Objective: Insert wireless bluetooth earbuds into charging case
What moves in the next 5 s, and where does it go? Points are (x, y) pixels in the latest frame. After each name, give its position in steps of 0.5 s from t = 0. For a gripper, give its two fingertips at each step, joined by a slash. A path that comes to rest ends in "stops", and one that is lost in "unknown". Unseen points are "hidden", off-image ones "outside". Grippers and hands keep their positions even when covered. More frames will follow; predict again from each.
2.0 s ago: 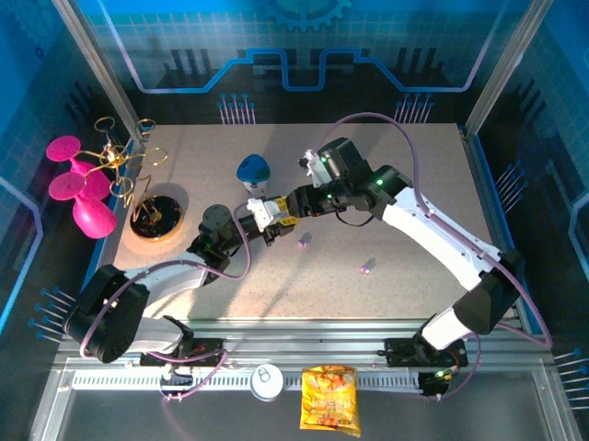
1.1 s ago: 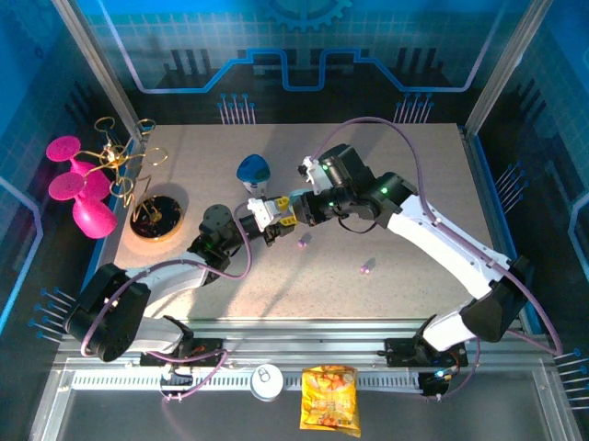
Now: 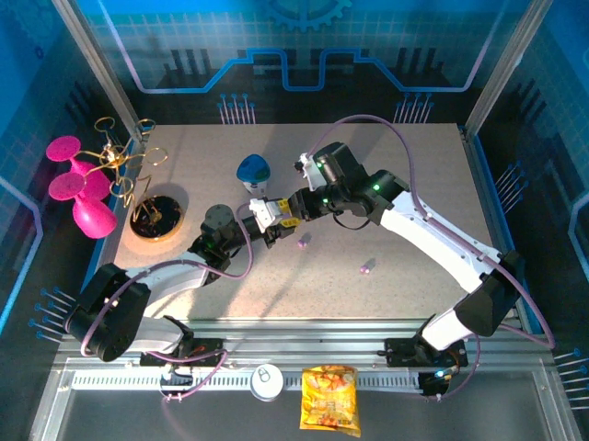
light blue earbud charging case: hidden hidden (302, 203) (302, 205) (303, 208) (303, 206) (303, 203) (306, 201) (325, 198) (351, 198) (365, 202)
robot's left gripper: (296, 204)/(301, 214) (296, 203)/(301, 214) (296, 202)/(301, 212) (297, 204)/(302, 214) (299, 206)/(303, 216) (300, 202)/(304, 213) (299, 198)/(304, 208) (300, 197)/(305, 207) (289, 186)/(306, 220) (280, 204)/(299, 235) (268, 200)/(291, 223)
robot's right gripper: (296, 203)/(301, 202) (293, 201)/(299, 200) (299, 203)/(309, 201) (315, 186)/(336, 183) (309, 186)/(335, 182) (313, 202)/(336, 200) (303, 197)/(312, 205) (307, 197)/(308, 200) (312, 197)/(314, 200) (363, 198)/(367, 202) (369, 199)/(374, 202)

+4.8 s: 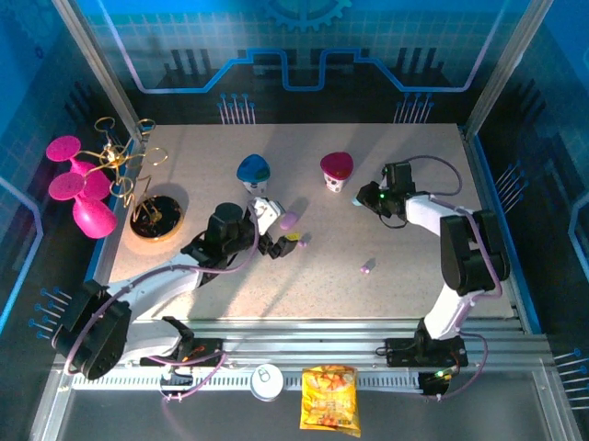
purple earbud charging case: (288, 220) (288, 220) (288, 220) (289, 219) (293, 216) (298, 213) (303, 210) (307, 211) (311, 212) (314, 212) (315, 203)
robot's left gripper: (275, 204)/(296, 231) (268, 205)/(291, 226) (269, 212)/(288, 227) (273, 216)/(290, 230) (279, 218)/(290, 227) (280, 223)/(286, 229) (299, 211)/(304, 220) (308, 211)/(311, 221) (307, 215)/(311, 225) (308, 201)/(319, 233) (308, 181)/(323, 212)
robot's right gripper: (366, 197)/(371, 200) (370, 195)/(388, 207) (380, 190)/(402, 201) (381, 199)/(404, 211) (380, 204)/(402, 215) (377, 205)/(398, 215) (337, 201)/(353, 208) (315, 211)/(326, 218) (317, 216)/(319, 217) (325, 208)/(327, 209) (332, 187)/(331, 190)

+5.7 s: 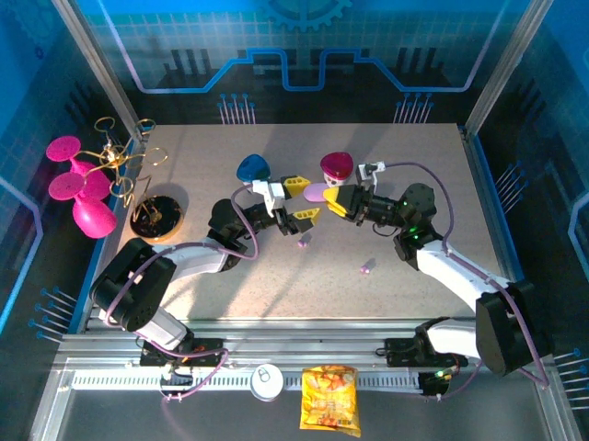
purple earbud charging case: (317, 192) (314, 192) (314, 193) (314, 193) (315, 196) (312, 202) (312, 205) (311, 209) (308, 206) (305, 204) (304, 203)
robot's left gripper: (311, 182)/(321, 206) (313, 186)/(320, 204) (313, 188)/(319, 202) (313, 189)/(318, 201) (314, 192)/(318, 203) (310, 199)/(313, 210) (312, 204)/(313, 215) (312, 208)/(313, 218) (311, 207)/(312, 218) (304, 203)/(306, 214) (303, 204)/(306, 215)
robot's right gripper: (326, 189)/(326, 192) (324, 188)/(323, 191) (323, 189)/(322, 191) (323, 189)/(322, 192) (328, 192)/(332, 203) (325, 206)/(349, 196) (324, 210)/(349, 199) (326, 197)/(353, 187) (327, 198)/(352, 187) (367, 211)/(393, 215) (358, 250)/(382, 257)

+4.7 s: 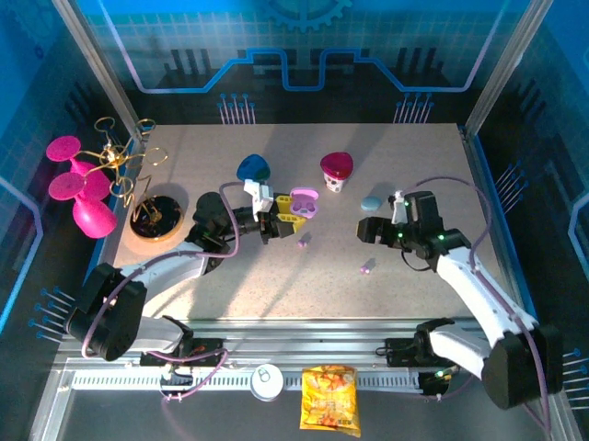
purple wireless earbud: (365, 269) hidden hidden hidden hidden (363, 270) (361, 270) hidden hidden hidden (350, 270)
robot's right gripper: (365, 228)/(390, 234) (355, 253)/(379, 261) (349, 265)/(373, 271) (344, 268)/(368, 274) (352, 258)/(374, 266) (349, 259)/(371, 266) (347, 261)/(368, 269) (346, 263)/(367, 270) (351, 266)/(364, 271) (352, 260)/(363, 262) (349, 262)/(357, 262)

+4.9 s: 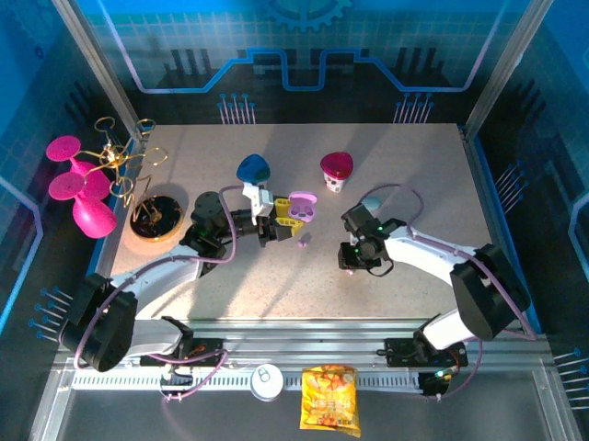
purple wireless earbud: (351, 270) (349, 270) (349, 269) hidden (307, 218) (307, 218) (305, 217) stops
robot's right gripper: (349, 261)/(357, 261) (347, 264)/(353, 264) (349, 259)/(351, 259) (328, 217)/(328, 217) (313, 206)/(313, 206) (313, 201)/(313, 201) stops

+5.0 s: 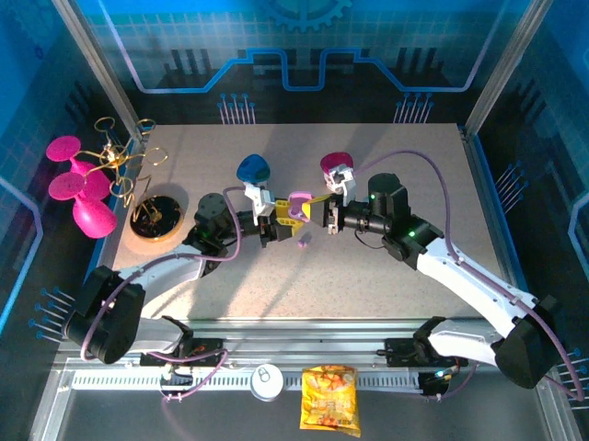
purple earbud charging case: (300, 206) (301, 205) (300, 204) (296, 200) (291, 198) (285, 196) (280, 196) stops
purple wireless earbud: (303, 215) hidden hidden hidden (298, 203) (291, 200) (286, 200) stops
robot's left gripper: (301, 208)/(303, 219) (300, 207)/(303, 218) (301, 207)/(303, 217) (300, 203)/(302, 214) (290, 198)/(294, 209) (283, 195)/(288, 206) (278, 196)/(283, 208) stops
robot's right gripper: (308, 201)/(310, 201) (307, 203)/(312, 201) (305, 204)/(315, 201) (310, 203)/(327, 196) (335, 207)/(353, 208) (309, 220)/(324, 218) (302, 233)/(311, 229) (300, 237)/(306, 233) (303, 241)/(307, 239) (304, 240)/(306, 238) (322, 224)/(325, 223)

